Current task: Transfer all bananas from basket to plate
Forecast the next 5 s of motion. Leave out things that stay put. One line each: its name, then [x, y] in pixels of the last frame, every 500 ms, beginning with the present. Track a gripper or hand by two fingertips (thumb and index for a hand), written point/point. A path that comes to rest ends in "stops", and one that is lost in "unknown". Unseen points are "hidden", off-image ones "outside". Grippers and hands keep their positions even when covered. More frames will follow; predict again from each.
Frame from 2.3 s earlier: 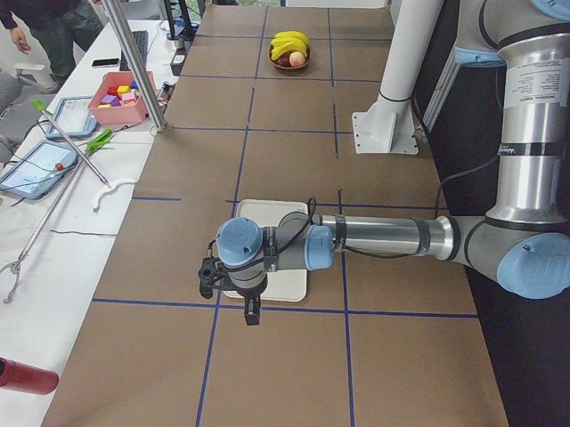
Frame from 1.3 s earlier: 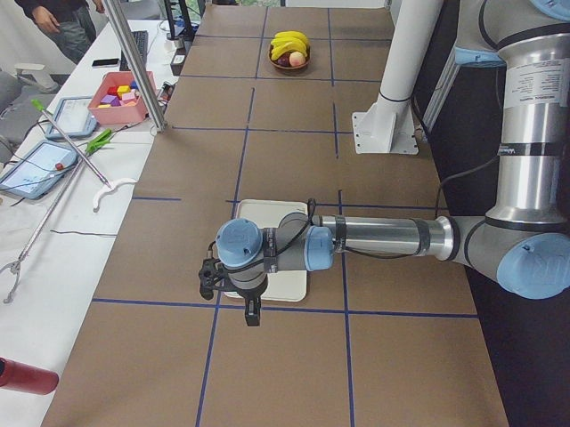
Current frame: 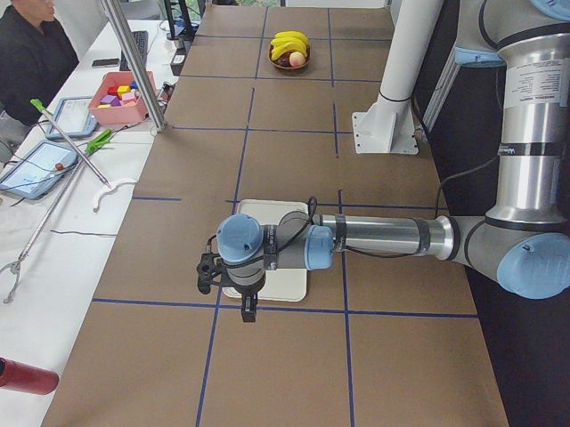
yellow banana: [289, 47] [289, 47] [289, 47] [289, 47] [289, 47] [289, 47] [288, 46] [288, 45] [287, 52] [287, 65] [286, 77]
hand on the left: outside outside outside [100, 58]/[105, 62] [98, 61]/[103, 65] [96, 63]/[101, 67] [102, 63]/[107, 66] [107, 62]/[114, 65] [110, 62]/[117, 64] stops
robot's left gripper: [251, 313]/[254, 280] [252, 313]/[254, 280] [252, 313]/[254, 279] [251, 311]/[253, 277] [250, 310]/[252, 277] [249, 309]/[252, 275] [249, 308]/[251, 274] [249, 307]/[251, 273] [244, 288]/[246, 257] [241, 221]/[241, 195] [246, 171]/[241, 147]
robot's right gripper: outside outside [285, 1]/outside [291, 21]/[292, 17] [296, 40]/[296, 35] [297, 47]/[298, 42] [297, 48]/[298, 43] [297, 46]/[297, 44] [292, 36]/[292, 34] [282, 51]/[283, 51] [290, 73]/[291, 74]

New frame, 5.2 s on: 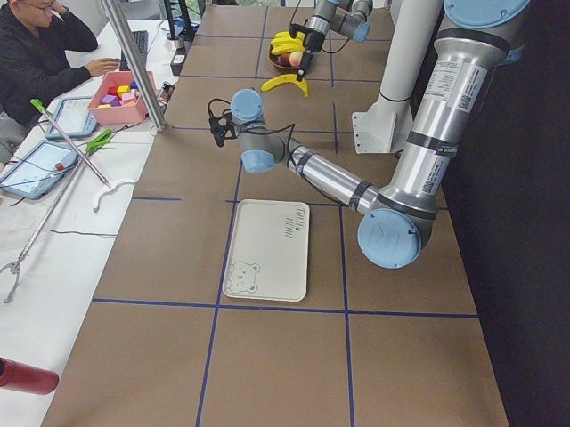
yellow banana: [286, 83] [291, 86] [293, 88] [293, 89] [292, 89] [289, 94] [272, 121] [259, 154] [261, 214] [261, 261] [261, 263]
hand on the left: [112, 61]/[120, 62] [112, 60]/[120, 62] [110, 60]/[117, 62] [107, 61]/[114, 64] [107, 61]/[113, 64] [106, 61]/[112, 63] stops
robot's left gripper: [248, 148]/[240, 124] [260, 109]/[251, 86] [272, 99]/[264, 77] [284, 99]/[276, 77] [285, 94]/[281, 82] [283, 93]/[281, 86] [271, 107]/[268, 100] [250, 160]/[247, 152] [250, 230]/[249, 223] [253, 265]/[252, 257] [253, 268]/[252, 253]
robot's right gripper: [299, 81]/[299, 83] [304, 87]/[305, 89] [305, 88]/[305, 90] [305, 88]/[305, 90] [304, 88]/[305, 90] [305, 86]/[305, 89] [304, 82]/[304, 86] [293, 77]/[296, 79] [283, 71]/[284, 68] [277, 61]/[277, 56] [274, 56]/[273, 50]

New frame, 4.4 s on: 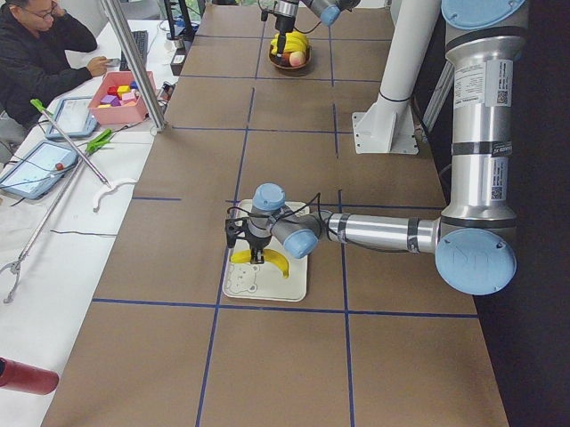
robot's left gripper: [253, 261]/[252, 254] [253, 268]/[252, 255] [256, 264]/[254, 240] [256, 252]/[253, 227] [255, 244]/[252, 219] [255, 241]/[251, 216] stops
robot's right gripper: [278, 63]/[278, 58] [274, 57]/[274, 51] [273, 46]/[271, 39] [281, 28]/[278, 22] [294, 29]/[292, 22] [298, 34]/[297, 27] [301, 38]/[299, 31] [301, 39]/[300, 32] [302, 38]/[300, 33] stops

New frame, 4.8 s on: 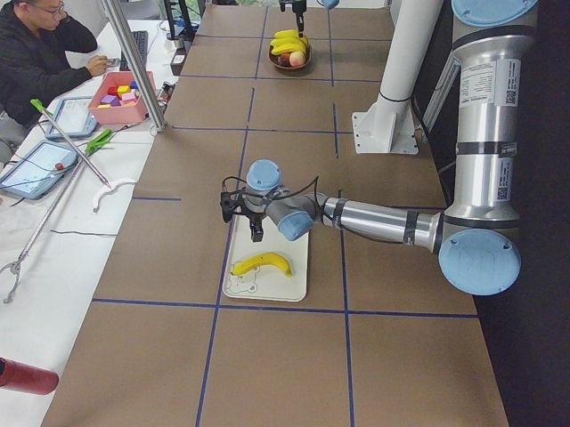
yellow banana: [292, 36] [286, 28] [280, 20] [279, 25] [284, 46] [290, 68] [294, 82] [295, 83] [295, 83] [296, 83] [284, 132]
robot's left gripper: [254, 237]/[251, 212] [254, 236]/[251, 212] [253, 231]/[249, 206] [242, 184]/[236, 161] [258, 139]/[253, 115] [269, 105]/[265, 81] [281, 91]/[277, 68] [287, 87]/[284, 65] [287, 81]/[286, 70] [286, 81]/[285, 72] [269, 105]/[267, 97]
robot's right gripper: [302, 37]/[301, 34] [304, 22]/[303, 19] [296, 9]/[295, 8] [282, 26]/[282, 26] [291, 59]/[290, 59] [303, 78]/[301, 78] [305, 82]/[303, 82] [306, 82]/[304, 82] [306, 82]/[304, 82] [308, 76]/[304, 78] [306, 66]/[302, 68]

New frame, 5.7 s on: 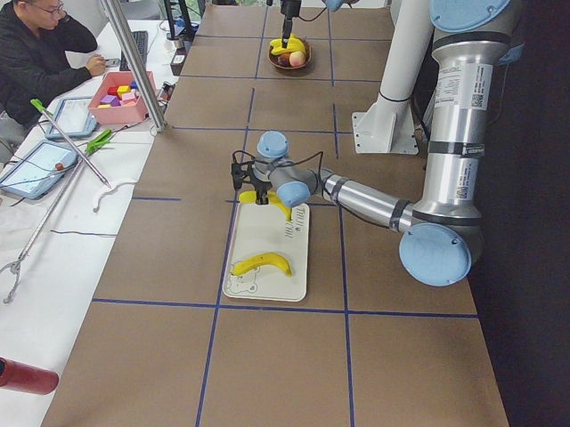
yellow banana: [267, 201] [267, 217] [267, 233] [266, 246] stops
yellow banana: [287, 44] [287, 44] [287, 44] [287, 44] [287, 44] [287, 44] [287, 44] [287, 42] [287, 40] [287, 38] [286, 28]
robot's left gripper: [258, 200]/[257, 191] [264, 240]/[262, 230] [262, 248]/[259, 229] [263, 238]/[260, 216] [261, 231]/[258, 209] [260, 227]/[257, 205] [259, 225]/[256, 203] [259, 225]/[256, 203] [259, 223]/[255, 201] stops
robot's right gripper: [285, 48]/[284, 44] [282, 44]/[281, 37] [280, 40]/[279, 32] [286, 32]/[284, 24] [296, 30]/[295, 23] [297, 31]/[298, 25] [292, 36]/[295, 31] [295, 42]/[298, 37] [297, 43]/[298, 41] [296, 41]/[297, 40] [296, 23]/[296, 23]

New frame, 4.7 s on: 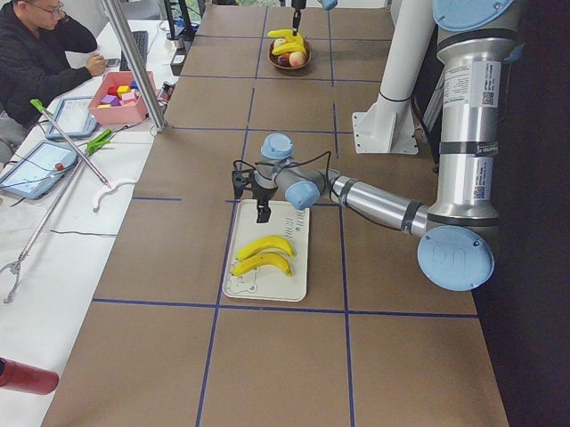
yellow banana: [287, 37] [286, 23] [275, 33] [269, 57] [276, 77] [279, 83] [280, 85] [280, 85] [278, 86] [269, 119] [258, 157]
robot's left gripper: [259, 221]/[255, 199] [258, 219]/[255, 197] [254, 196]/[250, 174] [257, 149]/[251, 127] [271, 107]/[265, 84] [272, 92]/[266, 70] [273, 92]/[268, 71] [272, 86]/[270, 79] [271, 87]/[269, 79] [257, 112]/[255, 104] [248, 163]/[247, 156]
robot's right gripper: [295, 36]/[296, 34] [296, 19]/[296, 19] [281, 26]/[280, 26] [278, 65]/[278, 65] [289, 82]/[288, 82] [292, 85]/[291, 85] [293, 85]/[292, 85] [293, 85]/[292, 85] [293, 82]/[291, 82] [287, 65]/[285, 68] [274, 44]/[274, 46]

